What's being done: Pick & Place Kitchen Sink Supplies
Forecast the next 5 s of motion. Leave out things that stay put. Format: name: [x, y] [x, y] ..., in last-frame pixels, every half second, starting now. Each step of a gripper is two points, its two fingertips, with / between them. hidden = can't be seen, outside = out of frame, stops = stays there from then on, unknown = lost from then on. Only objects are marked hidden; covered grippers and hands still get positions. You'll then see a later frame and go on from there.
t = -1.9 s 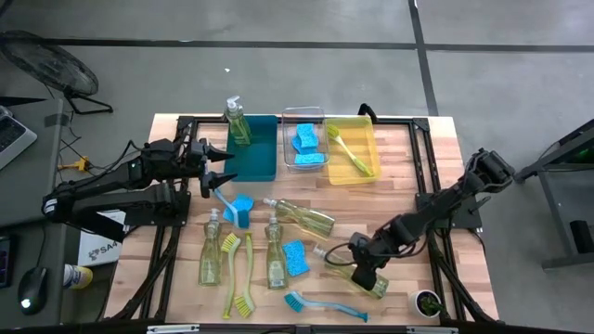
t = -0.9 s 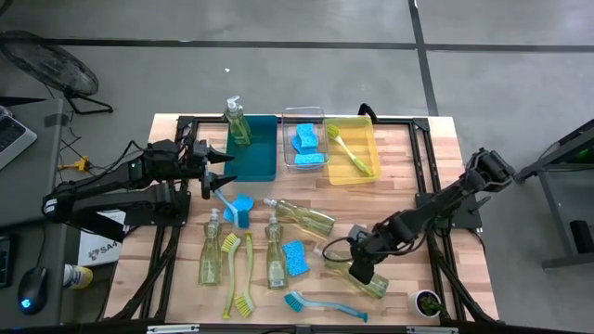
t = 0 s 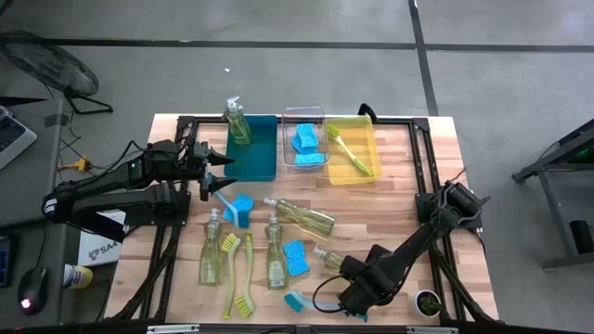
clear soap pump bottle: [352, 272] [352, 272] [352, 272] [352, 272] [353, 272] [346, 265] [333, 256] [306, 227] [283, 202] [270, 180] [267, 174]
robot's left gripper: [236, 161]/[237, 179] [235, 162]/[237, 180] [236, 162]/[237, 181] [235, 163]/[237, 181] [236, 163]/[236, 181] [235, 164]/[236, 181] [236, 165]/[236, 182] [237, 169]/[235, 187] [247, 171]/[240, 193] [259, 163]/[253, 186] [261, 153]/[254, 178]
robot's right gripper: [361, 286]/[370, 269] [351, 286]/[363, 265] [356, 284]/[367, 264] [360, 289]/[370, 271] [357, 284]/[364, 271] [347, 274]/[355, 262] [332, 265]/[340, 252] [309, 237]/[318, 225] [280, 209]/[288, 196] [267, 187]/[276, 173] [259, 181]/[266, 167]

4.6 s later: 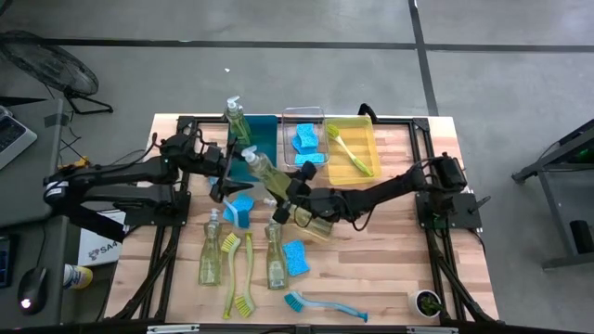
clear soap pump bottle: [268, 175] [267, 174] [265, 172] [264, 171] [264, 171] [264, 171] [267, 173] [273, 169] [274, 163] [260, 143] [254, 130]
robot's left gripper: [260, 162]/[254, 185] [261, 152]/[255, 177] [264, 150]/[257, 175] [265, 153]/[258, 174] [266, 153]/[260, 174] [267, 154]/[261, 174] [269, 158]/[262, 177] [269, 149]/[267, 169] [268, 146]/[268, 164] [249, 119]/[261, 132] [251, 111]/[265, 122]
robot's right gripper: [266, 184]/[274, 171] [259, 180]/[265, 166] [258, 180]/[264, 166] [258, 182]/[263, 168] [258, 182]/[263, 168] [258, 182]/[263, 169] [258, 187]/[265, 168] [276, 180]/[287, 162] [282, 179]/[295, 162] [289, 183]/[303, 167] [288, 189]/[302, 174]

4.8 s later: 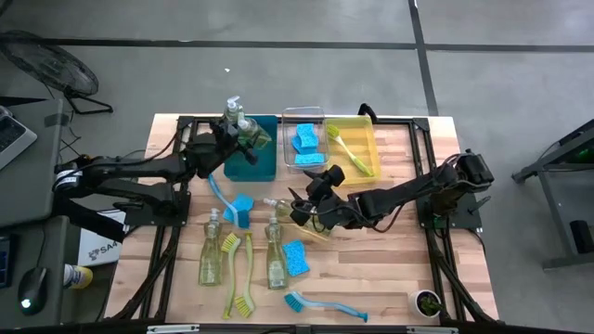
clear soap pump bottle: [252, 133] [257, 126] [260, 125] stops
robot's left gripper: [247, 117]/[260, 128] [255, 107]/[269, 116] [251, 107]/[265, 112] [252, 107]/[266, 111] [254, 109]/[271, 115] [255, 112]/[271, 119] [253, 117]/[270, 124] [249, 128]/[266, 139] [246, 156]/[257, 173] [245, 176]/[251, 197] [238, 185]/[244, 206]
robot's right gripper: [289, 187]/[303, 172] [287, 192]/[301, 177] [289, 193]/[303, 179] [289, 193]/[304, 179] [290, 194]/[304, 180] [290, 195]/[304, 181] [290, 195]/[304, 181] [291, 196]/[305, 182] [291, 221]/[299, 203] [296, 242]/[300, 222] [299, 253]/[302, 232]

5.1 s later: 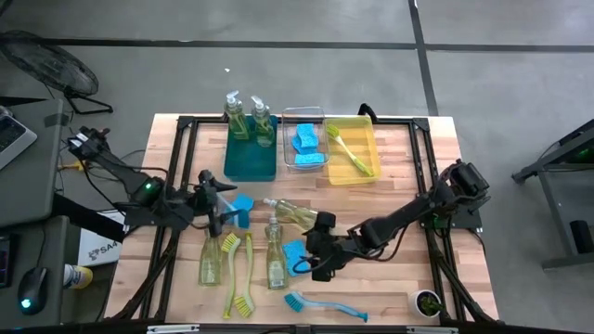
blue sponge: [295, 257] [295, 257] [295, 257] [295, 257] [294, 255] [295, 255] [299, 252] [300, 240] [298, 197] [300, 157] [302, 150]
robot's left gripper: [238, 188]/[243, 210] [243, 223]/[235, 246] [242, 225]/[233, 248] [242, 225]/[234, 248] [242, 225]/[234, 248] [242, 225]/[234, 247] [242, 225]/[234, 247] [242, 225]/[234, 247] [242, 224]/[234, 247] [242, 224]/[234, 247] [243, 212]/[239, 235]
robot's right gripper: [300, 255]/[302, 235] [304, 273]/[304, 253] [307, 277]/[306, 257] [306, 272]/[307, 259] [306, 269]/[307, 264] [307, 267]/[307, 267] [309, 266]/[309, 266] [309, 255]/[309, 255] [306, 208]/[306, 208] [311, 163]/[311, 163] [316, 147]/[316, 147]

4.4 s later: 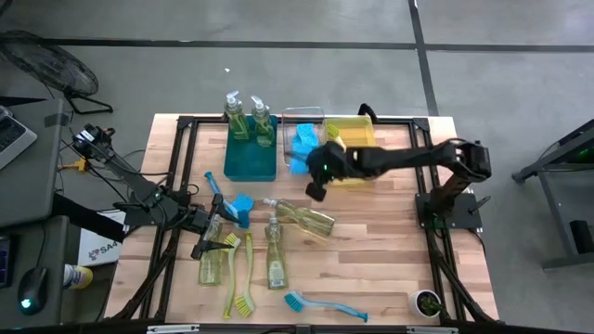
blue sponge: [300, 159] [301, 151] [303, 144] [305, 138] [305, 136] [305, 134] [303, 133] [303, 138] stops
robot's left gripper: [242, 224]/[234, 247] [243, 218]/[237, 241] [242, 203]/[242, 226] stops
robot's right gripper: [309, 171]/[309, 171] [316, 148]/[316, 148] [311, 148]/[311, 148] [312, 150]/[312, 150] [312, 150]/[312, 149] [310, 141]/[311, 141] [310, 141]/[310, 141] [308, 145]/[310, 142] [307, 146]/[313, 138] [312, 181]/[314, 169] [322, 220]/[324, 206]

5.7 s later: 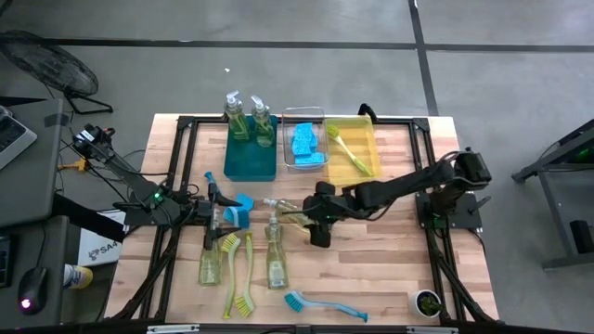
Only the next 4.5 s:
clear soap pump bottle: [302, 216] [302, 216] [302, 216] [300, 218] [297, 215] [290, 209] [287, 196] [267, 199] [258, 207] [257, 209]
robot's left gripper: [242, 206]/[241, 228] [242, 206]/[241, 228] [242, 206]/[241, 229] [243, 207]/[241, 229] [243, 207]/[241, 229] [243, 207]/[241, 229] [243, 207]/[241, 230] [239, 202]/[238, 227] [235, 196]/[234, 222] [230, 196]/[228, 223]
robot's right gripper: [303, 225]/[306, 209] [309, 228]/[313, 206] [316, 233]/[321, 213] [320, 233]/[324, 216] [318, 231]/[323, 218] [302, 223]/[310, 210] [287, 206]/[298, 194] [264, 209]/[272, 194] [255, 224]/[259, 206] [254, 224]/[257, 206]

